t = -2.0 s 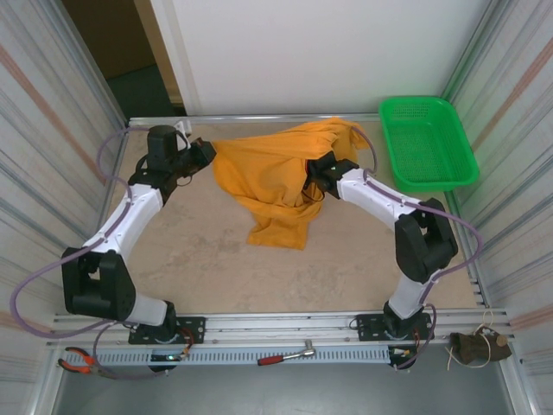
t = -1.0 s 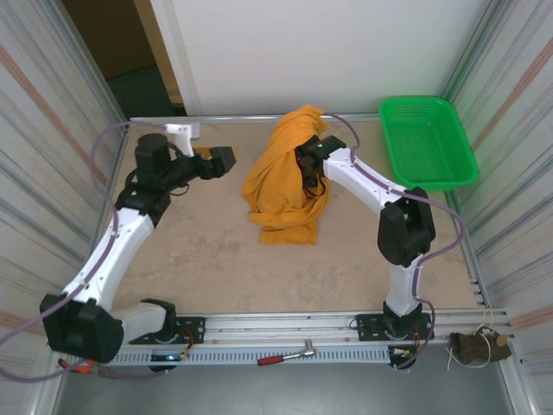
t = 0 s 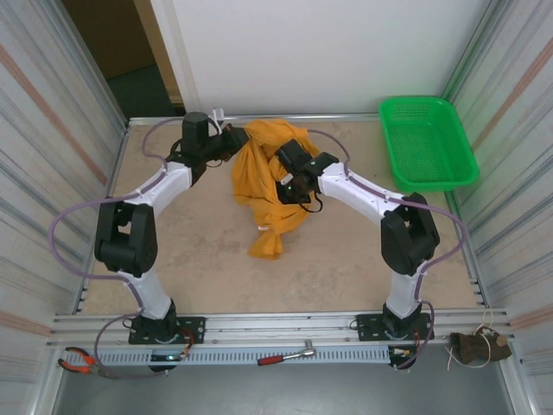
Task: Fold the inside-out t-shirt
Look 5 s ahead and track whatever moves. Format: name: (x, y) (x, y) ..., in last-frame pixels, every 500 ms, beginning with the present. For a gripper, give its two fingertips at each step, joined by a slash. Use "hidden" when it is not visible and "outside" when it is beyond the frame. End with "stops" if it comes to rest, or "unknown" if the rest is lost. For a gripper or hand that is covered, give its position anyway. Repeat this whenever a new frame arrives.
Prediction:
orange t-shirt: (271, 176) (288, 173) (304, 166) (289, 183) (295, 193) (303, 188) (305, 192) (297, 202) (315, 188) (328, 173) (311, 177)
robot's left gripper: (248, 136)/(249, 136) (236, 174)/(246, 164) (243, 143)/(266, 140) (271, 137)/(278, 136) (270, 142)/(274, 140) (272, 141)/(282, 141) (298, 148)/(298, 148) (271, 149)/(271, 148) (238, 166)/(251, 157) (277, 145)/(296, 152) (289, 139)/(307, 146)
robot's right gripper: (277, 205)/(277, 205) (294, 135)/(295, 136) (290, 126)/(291, 126) (288, 143)/(288, 143) (292, 148)/(292, 149) (303, 146)/(304, 146) (303, 147)/(303, 148) (296, 163)/(296, 163) (331, 91)/(331, 91) (320, 99)/(320, 99) (317, 110)/(317, 110)

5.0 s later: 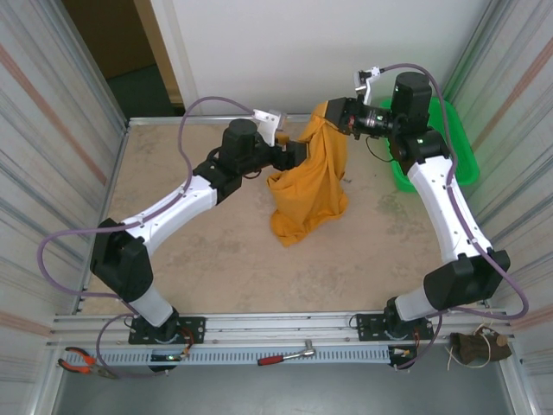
orange t-shirt: (311, 177) (312, 180) (302, 177) (296, 175) (292, 176) (301, 193) (303, 204) (298, 202) (293, 199) (292, 203) (292, 207)
robot's left gripper: (289, 139)/(307, 146) (301, 136)/(302, 136) (290, 108)/(290, 108) (288, 90)/(288, 90) (281, 78)/(281, 78) (255, 133)/(265, 125) (272, 188)/(290, 185) (289, 170)/(290, 169) (279, 152)/(279, 152) (281, 157)/(281, 157) (281, 161)/(281, 161)
robot's right gripper: (317, 110)/(317, 111) (325, 117)/(325, 118) (331, 128)/(338, 139) (302, 150)/(320, 152) (316, 146)/(317, 146) (313, 154)/(313, 154) (311, 158)/(311, 158) (318, 162)/(318, 162) (322, 170)/(334, 177) (315, 163)/(332, 163) (304, 163)/(304, 163)

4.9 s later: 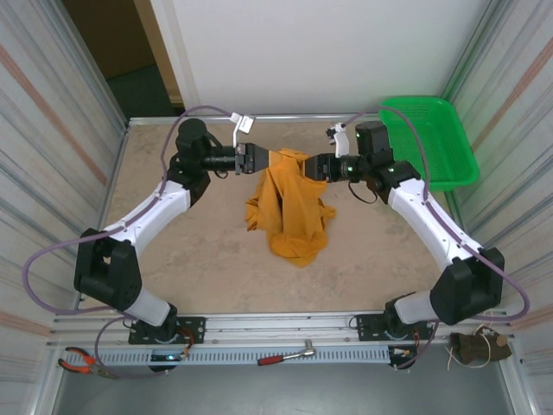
robot's left gripper: (281, 160)/(281, 160) (250, 176)/(256, 174) (282, 168)/(298, 178) (287, 169)/(296, 174) (291, 154)/(291, 154) (294, 158)/(294, 158) (292, 157)/(292, 157) (272, 153)/(277, 150) (270, 155)/(279, 161) (293, 166)/(300, 170) (291, 151)/(291, 152)
robot's right gripper: (302, 167)/(312, 166) (312, 159)/(312, 159) (306, 164)/(306, 164) (305, 163)/(305, 163) (309, 154)/(315, 156) (325, 157)/(341, 158) (307, 165)/(309, 165) (306, 152)/(306, 152) (306, 152)/(306, 152) (306, 151)/(307, 151) (313, 149)/(319, 154)

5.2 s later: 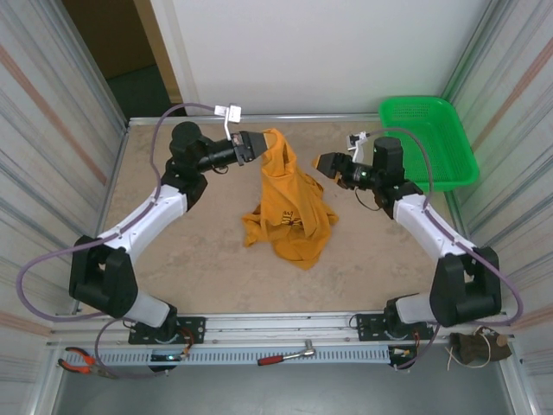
robot's left gripper: (276, 139)/(276, 139) (280, 136)/(280, 136) (283, 137)/(283, 137) (252, 145)/(258, 141) (267, 166)/(284, 171) (271, 171)/(288, 179) (283, 152)/(284, 152) (275, 127)/(276, 127) (277, 129)/(277, 130) (250, 132)/(250, 132) (254, 145)/(262, 144)
robot's right gripper: (314, 162)/(321, 168) (298, 145)/(310, 146) (294, 157)/(294, 157) (304, 143)/(304, 143) (304, 146)/(304, 146) (304, 145)/(304, 145) (310, 144)/(313, 147) (317, 146)/(323, 150) (282, 147)/(294, 145) (299, 154)/(299, 154) (302, 146)/(302, 146)

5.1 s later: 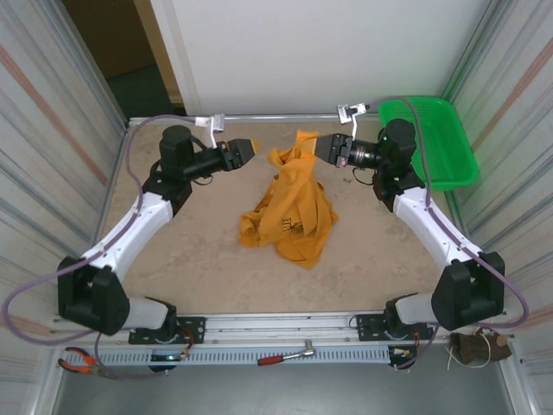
orange t-shirt: (291, 207) (290, 207) (290, 207) (290, 207) (290, 205) (290, 198) (292, 193) (319, 151) (328, 145) (308, 116) (310, 130)
robot's left gripper: (250, 147)/(259, 146) (283, 135)/(288, 136) (292, 133)/(297, 134) (293, 138)/(296, 139) (301, 128)/(301, 128) (301, 117)/(301, 116) (307, 104)/(310, 103) (256, 177)/(273, 179) (307, 161)/(316, 164) (245, 66)/(246, 66) (256, 96)/(257, 97)
robot's right gripper: (303, 143)/(303, 143) (298, 146)/(298, 146) (297, 148)/(297, 148) (298, 147)/(298, 147) (297, 161)/(304, 161) (297, 176)/(312, 175) (290, 136)/(293, 135) (323, 74)/(324, 74) (328, 76)/(329, 76) (375, 76)/(376, 76) (398, 84)/(398, 84)

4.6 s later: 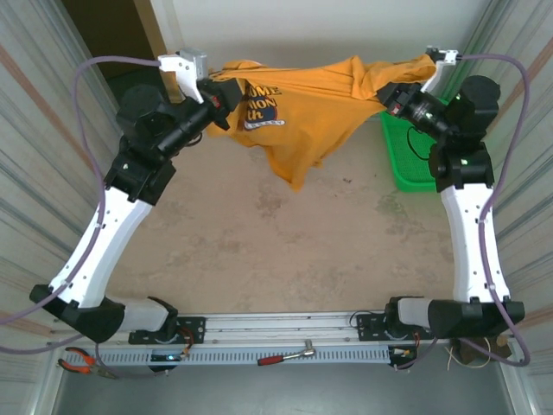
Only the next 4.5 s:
orange t-shirt: (302, 108) (312, 135) (322, 162) (323, 189) (292, 214) (291, 214) (290, 213) (289, 211) (293, 205) (298, 195)
robot's left gripper: (238, 72)/(239, 73) (251, 96)/(252, 96) (254, 134)/(254, 134) (254, 161)/(255, 160) (223, 166)/(238, 151) (194, 212)/(214, 198) (200, 214)/(224, 204) (220, 232)/(242, 232) (236, 199)/(237, 199) (260, 171)/(260, 171)
robot's right gripper: (376, 75)/(376, 75) (402, 85)/(402, 85) (423, 86)/(424, 86) (336, 76)/(345, 82) (292, 178)/(310, 179) (287, 241)/(301, 242) (330, 211)/(344, 216) (280, 236)/(300, 237) (306, 222)/(326, 228) (308, 184)/(329, 188)

